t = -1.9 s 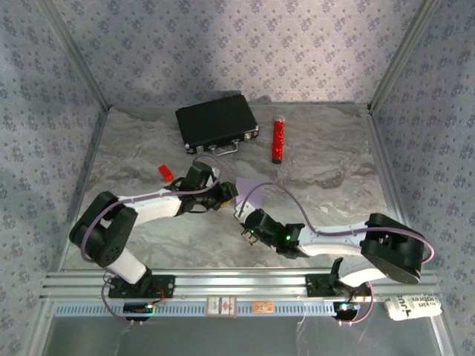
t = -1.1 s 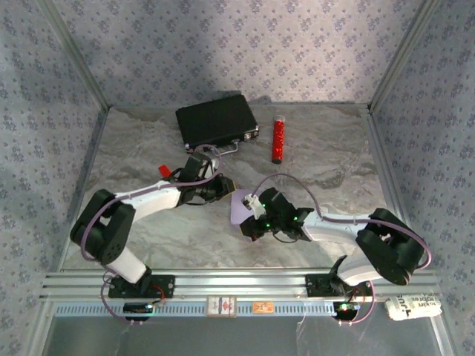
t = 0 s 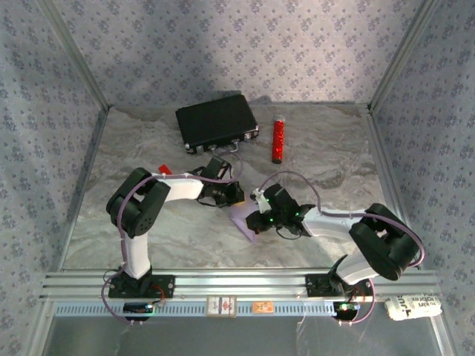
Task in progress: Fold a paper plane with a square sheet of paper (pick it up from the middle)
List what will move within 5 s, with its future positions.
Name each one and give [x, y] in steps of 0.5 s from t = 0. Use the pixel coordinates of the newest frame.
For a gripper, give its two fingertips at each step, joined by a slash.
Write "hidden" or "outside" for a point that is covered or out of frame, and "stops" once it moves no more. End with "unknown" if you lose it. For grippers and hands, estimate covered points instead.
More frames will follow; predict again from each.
robot's left gripper: [243, 202]/[244, 201] [243, 202]/[244, 201] [243, 202]/[244, 201] [243, 202]/[244, 201] [243, 202]/[244, 201] [243, 202]/[244, 201] [243, 202]/[244, 201] [241, 200]/[244, 199] [238, 198]/[238, 198] [246, 210]/[246, 210] [247, 215]/[247, 215]

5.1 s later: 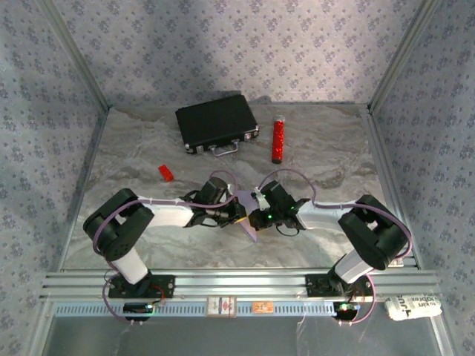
robot's right gripper: [251, 221]/[251, 221] [251, 221]/[251, 221] [250, 221]/[251, 221] [250, 220]/[259, 218] [248, 228]/[250, 228] [246, 231]/[248, 231] [250, 237]/[251, 237] [245, 230]/[247, 230] [245, 234]/[247, 234] [250, 241]/[252, 241] [253, 242]/[254, 242]

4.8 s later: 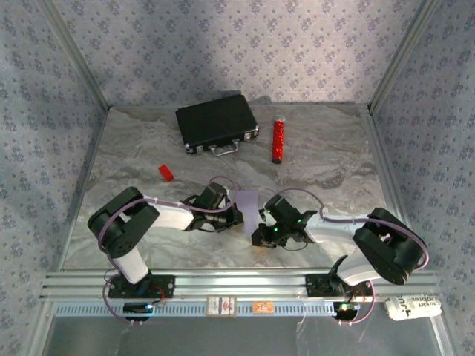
robot's left gripper: [243, 222]/[243, 222] [243, 222]/[243, 222] [243, 222]/[243, 222] [243, 222]/[243, 222] [243, 222]/[243, 222] [243, 221]/[243, 221] [247, 224]/[247, 224] [243, 223]/[243, 223] [234, 216]/[234, 216] [226, 211]/[227, 211] [231, 209]/[231, 209]
robot's right gripper: [252, 244]/[254, 244] [246, 232]/[247, 232] [248, 238]/[249, 239] [251, 236]/[252, 236] [246, 230]/[247, 230] [250, 236]/[250, 236] stops

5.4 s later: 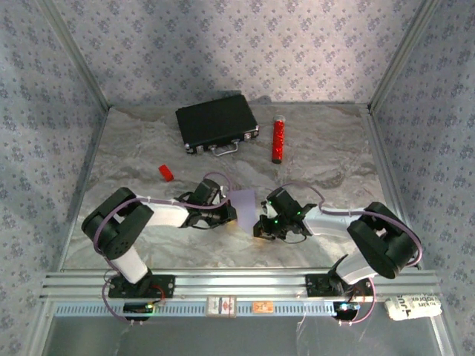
robot's left gripper: [236, 217]/[236, 217] [237, 217]/[237, 217] [236, 217]/[236, 217] [236, 217]/[236, 217] [224, 209]/[230, 206] [217, 213]/[224, 208] [218, 213]/[227, 206] [227, 207]/[234, 199] [235, 200]/[236, 200] stops
robot's right gripper: [254, 235]/[254, 235] [239, 225]/[239, 225] [246, 234]/[247, 234] [263, 238]/[265, 238] [258, 218]/[264, 219] [251, 215]/[255, 216] [254, 212]/[255, 212] [256, 212]/[256, 212] [255, 211]/[259, 211] [264, 207]/[273, 208] [258, 219]/[268, 214]

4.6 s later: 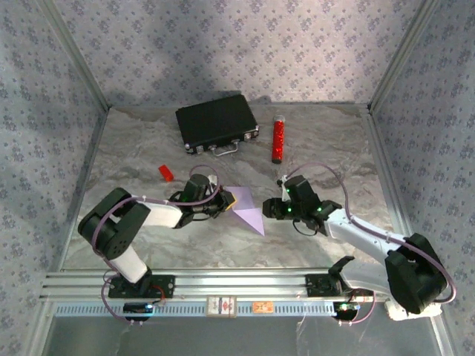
robot's right gripper: [264, 208]/[274, 208] [256, 223]/[266, 217] [253, 228]/[261, 219] [255, 225]/[261, 219] [253, 223]/[257, 219] [253, 223]/[257, 220] [255, 222]/[255, 222] [252, 222]/[252, 222] stops

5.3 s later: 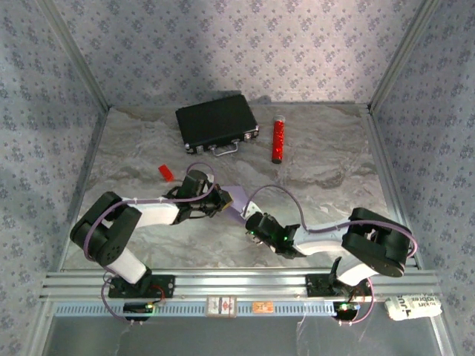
robot's left gripper: [232, 200]/[232, 200] [229, 204]/[234, 198] [218, 199]/[227, 190] [218, 201]/[222, 196] [224, 202]/[225, 201] [228, 204]/[229, 203] [228, 204]/[229, 204] [229, 205]/[229, 204] stops
robot's right gripper: [251, 222]/[254, 219] [251, 221]/[252, 221] [247, 222]/[247, 222] [242, 221]/[242, 221] [240, 222]/[241, 221] stops

